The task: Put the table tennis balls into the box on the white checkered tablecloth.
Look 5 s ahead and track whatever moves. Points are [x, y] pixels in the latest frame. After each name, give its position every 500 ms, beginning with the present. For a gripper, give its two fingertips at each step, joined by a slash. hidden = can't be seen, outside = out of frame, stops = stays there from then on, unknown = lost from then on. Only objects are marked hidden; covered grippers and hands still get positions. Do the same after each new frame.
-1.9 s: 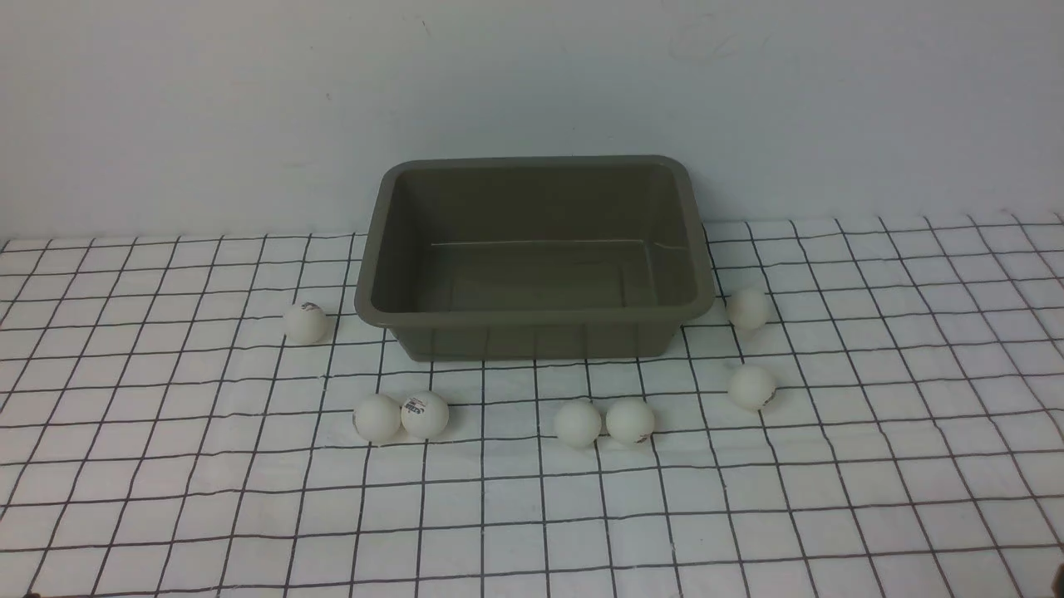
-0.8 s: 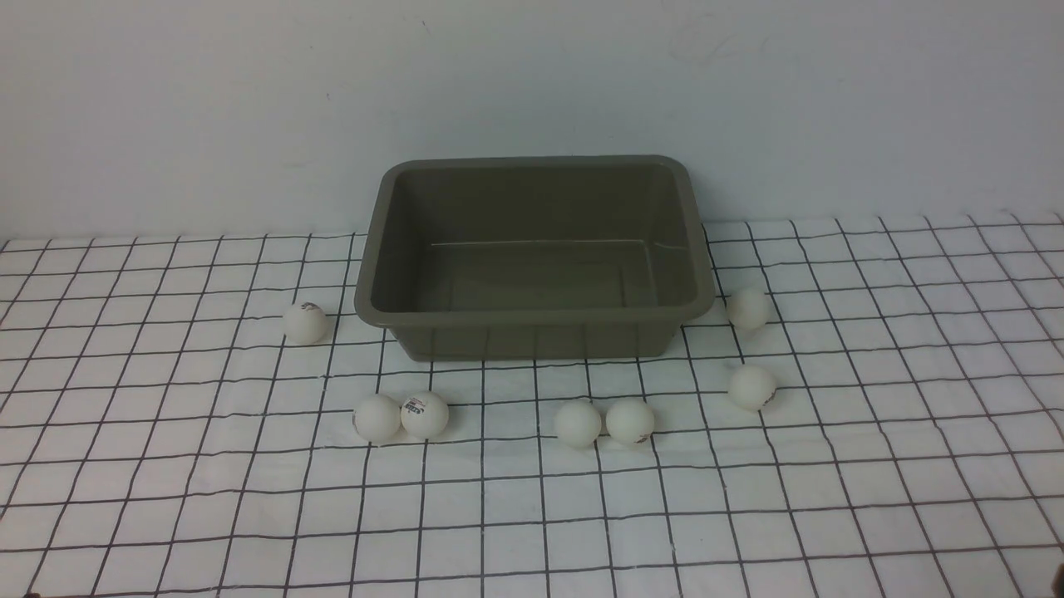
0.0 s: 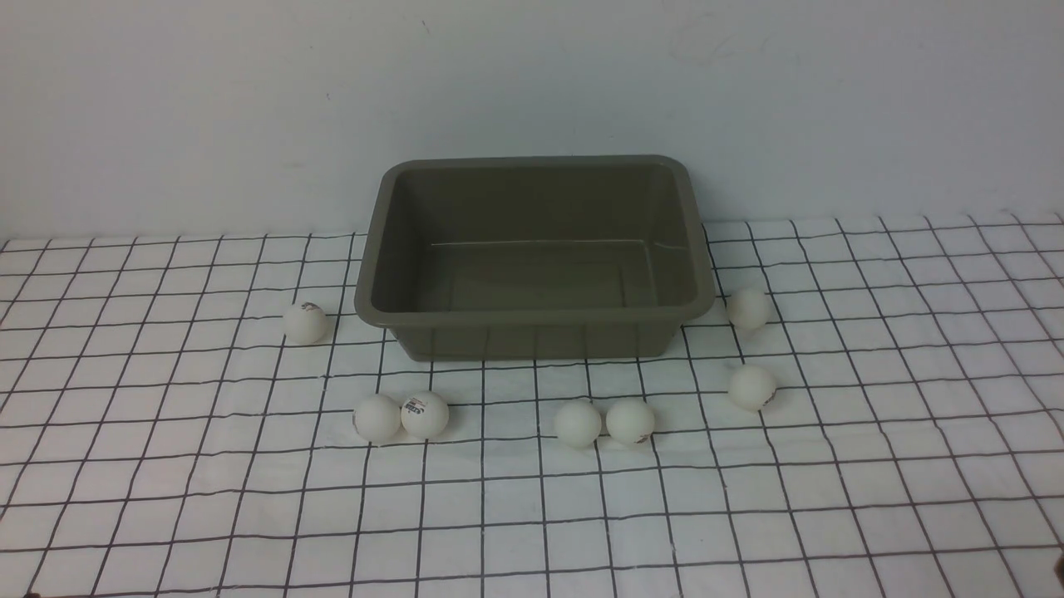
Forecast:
robot's right gripper: outside outside outside outside outside outside [1052, 461]/outside [970, 403]/[1029, 388] [867, 385]/[912, 370] [806, 332]/[850, 316] [747, 363]/[781, 335]

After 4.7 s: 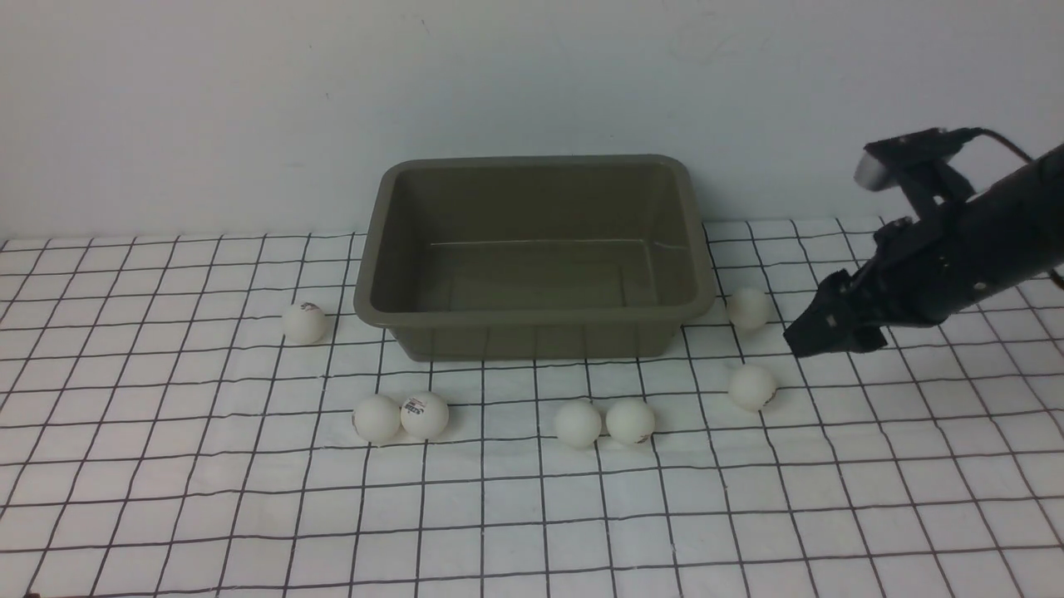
white table tennis ball: [752, 387] [752, 387] [752, 387] [752, 387] [754, 370] [743, 291] [657, 254] hidden hidden hidden hidden
robot's right gripper: [778, 353]/[815, 330] [744, 377]/[778, 348] [739, 395]/[772, 366] [725, 397]/[758, 372] [758, 387]/[783, 365] [730, 280]/[760, 260] [642, 256]/[668, 240] [639, 205]/[678, 174] [824, 127]/[858, 89] [797, 227]/[824, 198] [766, 276]/[794, 249]

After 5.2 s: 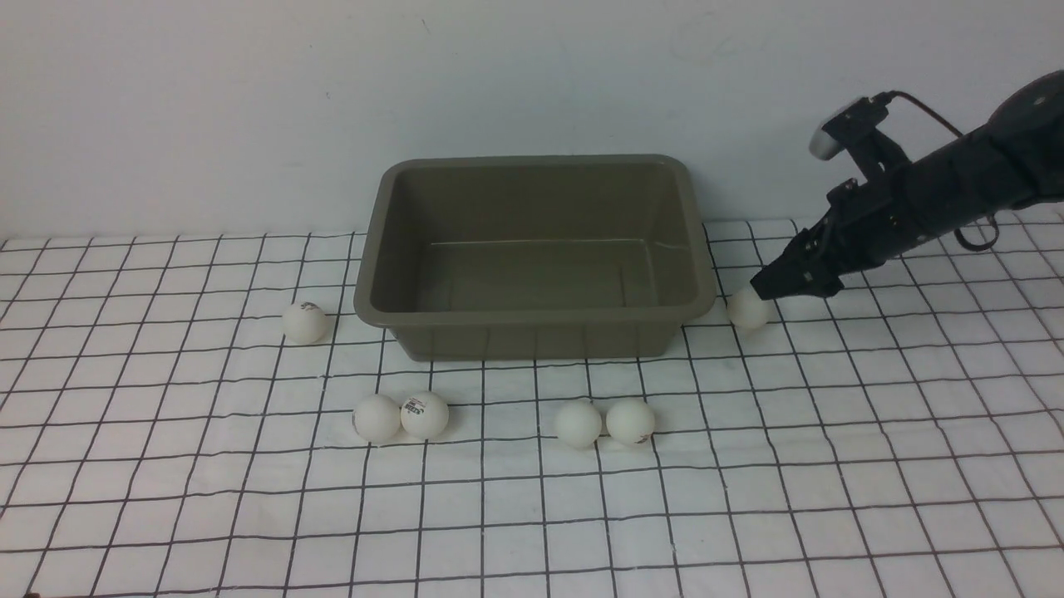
white table tennis ball: [750, 309] [750, 309] [738, 264] [727, 218] [617, 252] [589, 305] [565, 324] [553, 323] [559, 323] stops
robot's right gripper: [760, 286]/[787, 260] [740, 298]/[766, 272] [741, 322]/[765, 298] [742, 251]/[763, 231] [605, 260]/[622, 233] [764, 166]/[788, 133] [804, 193]/[821, 167] [744, 268]/[760, 236] [728, 276]/[741, 241] [701, 287]/[714, 252] [699, 286]/[713, 252]

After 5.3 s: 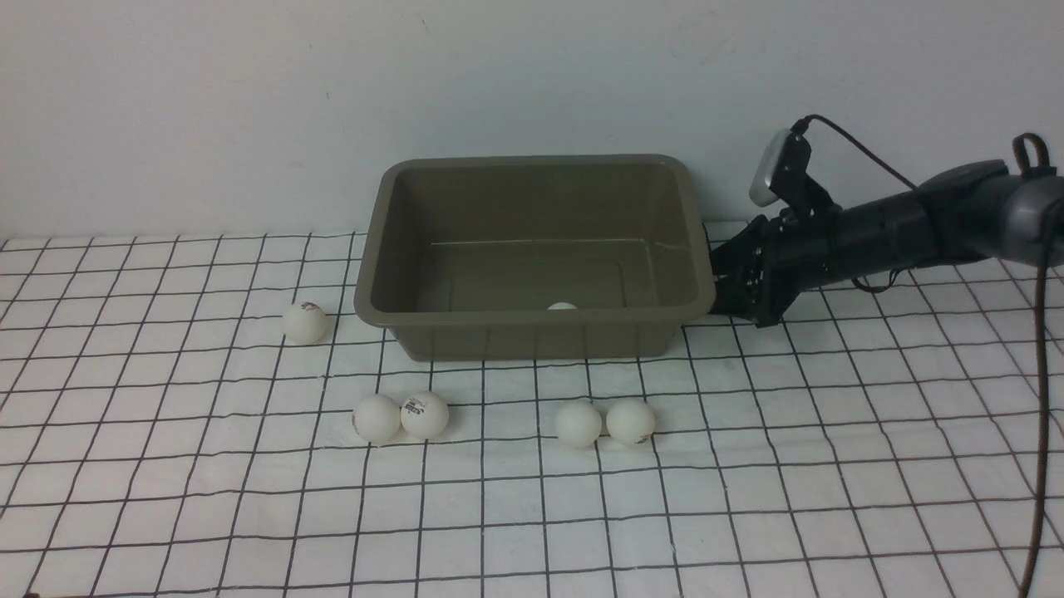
white table tennis ball: [564, 322] [564, 322] [564, 322] [558, 324] [542, 325] [470, 326] hidden hidden [569, 323] [565, 325] [575, 324]
white table tennis ball: hidden hidden [743, 208] [661, 243] [555, 276] [492, 240] [465, 239] [477, 241] [504, 243] [530, 244] [562, 244]
robot's right gripper: [692, 300]/[705, 268] [684, 302]/[695, 277] [756, 242]/[769, 219] [640, 253]/[645, 222] [702, 177]/[720, 126] outside outside [771, 344]/[819, 302] [667, 388]/[722, 354] [665, 397]/[724, 379] [647, 400]/[707, 398]

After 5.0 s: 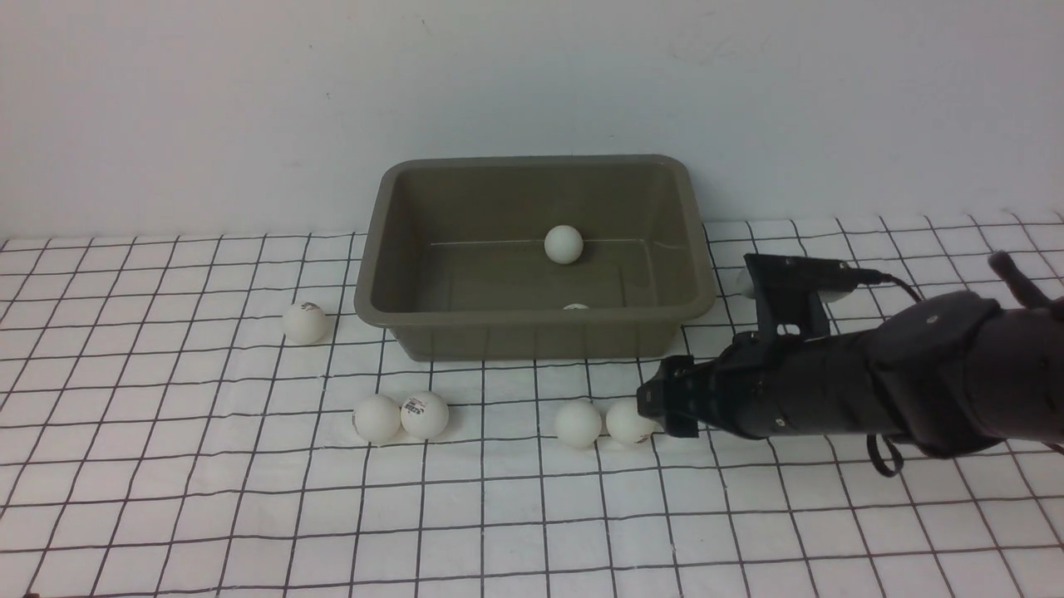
white table tennis ball: [564, 244] [593, 243] [599, 238] [586, 242] [570, 245] stops
white table tennis ball: [630, 420] [629, 421] [627, 422] [619, 421] [617, 419] [622, 419] [625, 418] [624, 418] [628, 411] [644, 372] [650, 322]
robot's right gripper: [645, 399]/[705, 398] [631, 390]/[689, 392] [611, 408]/[667, 408] [613, 408]/[647, 409] [622, 410]/[644, 410] [602, 412]/[651, 411] [611, 408]/[660, 406] [600, 397]/[648, 395] [609, 408]/[643, 407] [655, 370]/[693, 366] [632, 208]/[666, 204]

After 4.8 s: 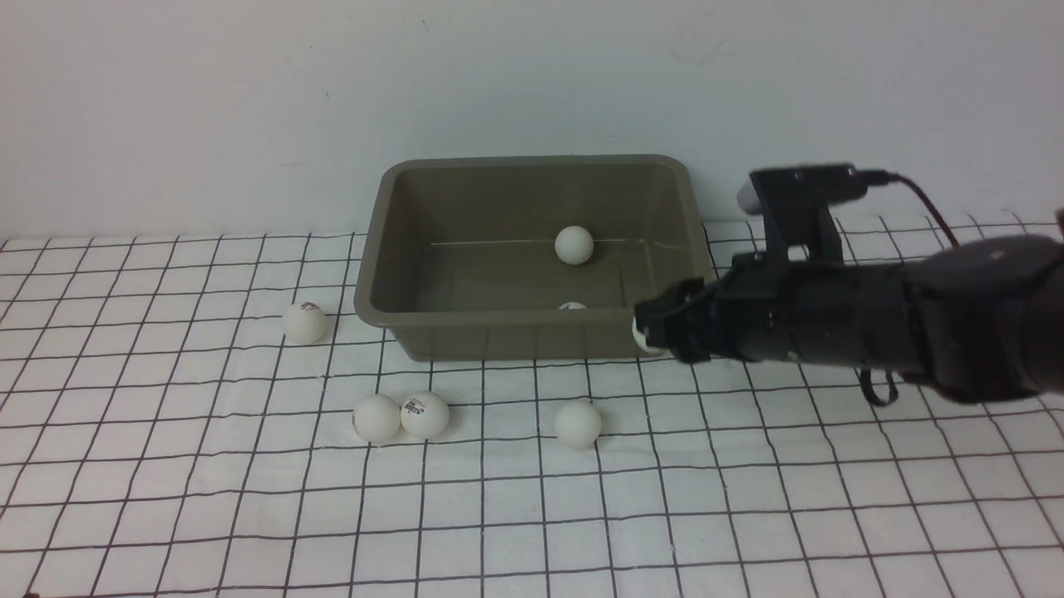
white table tennis ball: [655, 331] [643, 310] hidden hidden hidden hidden hidden hidden hidden hidden hidden
white table tennis ball: [578, 424] [578, 424] [578, 424] [578, 424] [578, 424] hidden hidden hidden hidden hidden [557, 400]
robot's right gripper: [634, 257]/[672, 251] [621, 227]/[671, 218] [681, 192]/[742, 166] [659, 425]/[719, 389] [584, 455]/[641, 420] [557, 434]/[616, 408] [560, 435]/[619, 415] [537, 428]/[591, 409] [540, 440]/[593, 420] [568, 426]/[574, 423] [563, 423]/[563, 423]

